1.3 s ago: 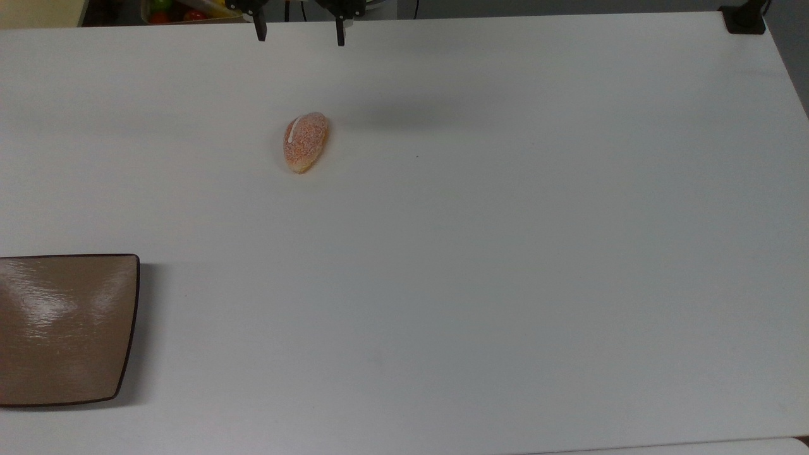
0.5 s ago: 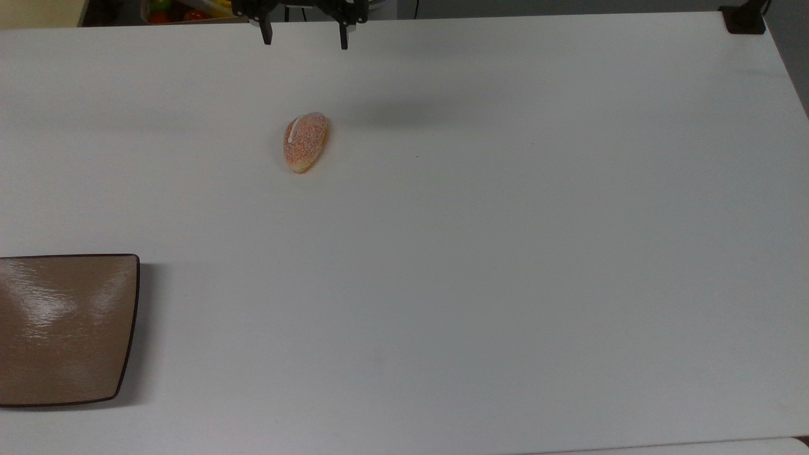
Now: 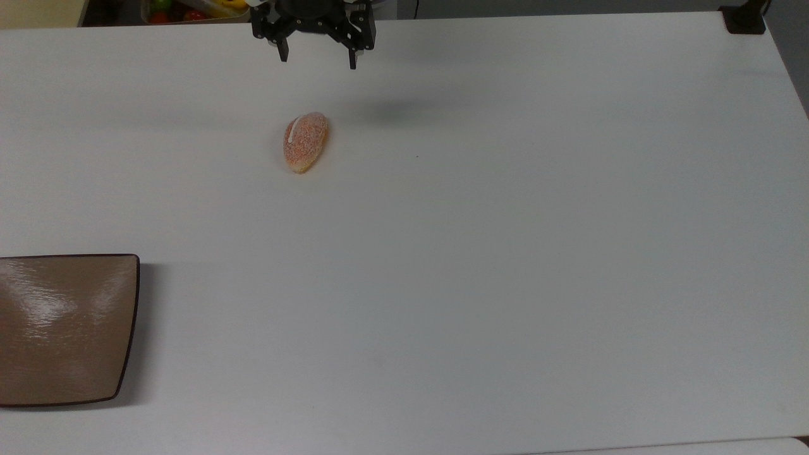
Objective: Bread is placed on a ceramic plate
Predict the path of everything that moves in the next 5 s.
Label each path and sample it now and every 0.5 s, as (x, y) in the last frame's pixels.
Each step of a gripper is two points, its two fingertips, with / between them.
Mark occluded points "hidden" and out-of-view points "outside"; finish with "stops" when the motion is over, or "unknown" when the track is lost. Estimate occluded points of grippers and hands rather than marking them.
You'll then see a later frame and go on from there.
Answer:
sesame bread roll: (306, 142) (306, 142) (306, 142) (306, 142) (306, 142) (306, 142) (307, 142) (300, 145) (268, 150) (211, 160) (159, 218)
gripper: (288, 59)/(351, 66) (281, 74)/(338, 83) (282, 86)/(336, 96) (282, 111)/(333, 121) (285, 121)/(335, 131) (287, 129)/(336, 140) (295, 135)/(325, 141) (299, 137)/(316, 141) (258, 140)/(276, 144) (203, 151)/(223, 157) (154, 221)/(174, 228)

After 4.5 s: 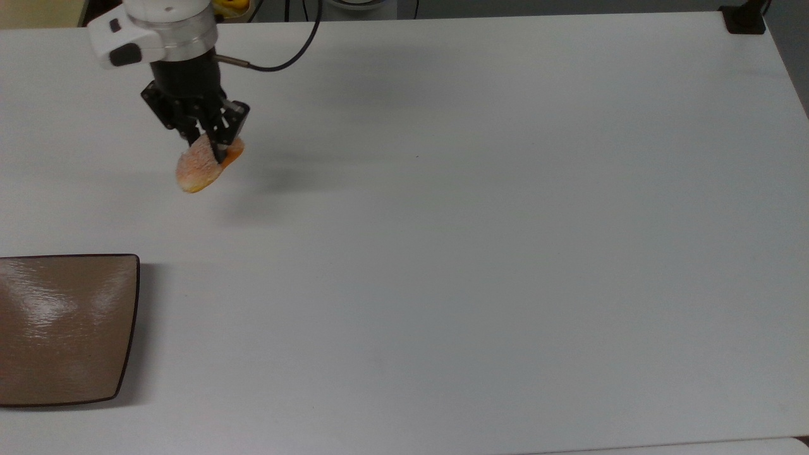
sesame bread roll: (209, 161) (156, 221) (102, 272) (68, 267) (59, 271) (65, 306) (67, 316) stops
gripper: (200, 153)/(220, 159) (152, 225)/(171, 232) (99, 264)/(115, 272) (70, 262)/(82, 271) (53, 256)/(69, 273) (49, 247)/(77, 275) (40, 245)/(68, 273) (48, 221)/(83, 248) (83, 151)/(133, 175) (158, 99)/(218, 118) (225, 65)/(290, 78)

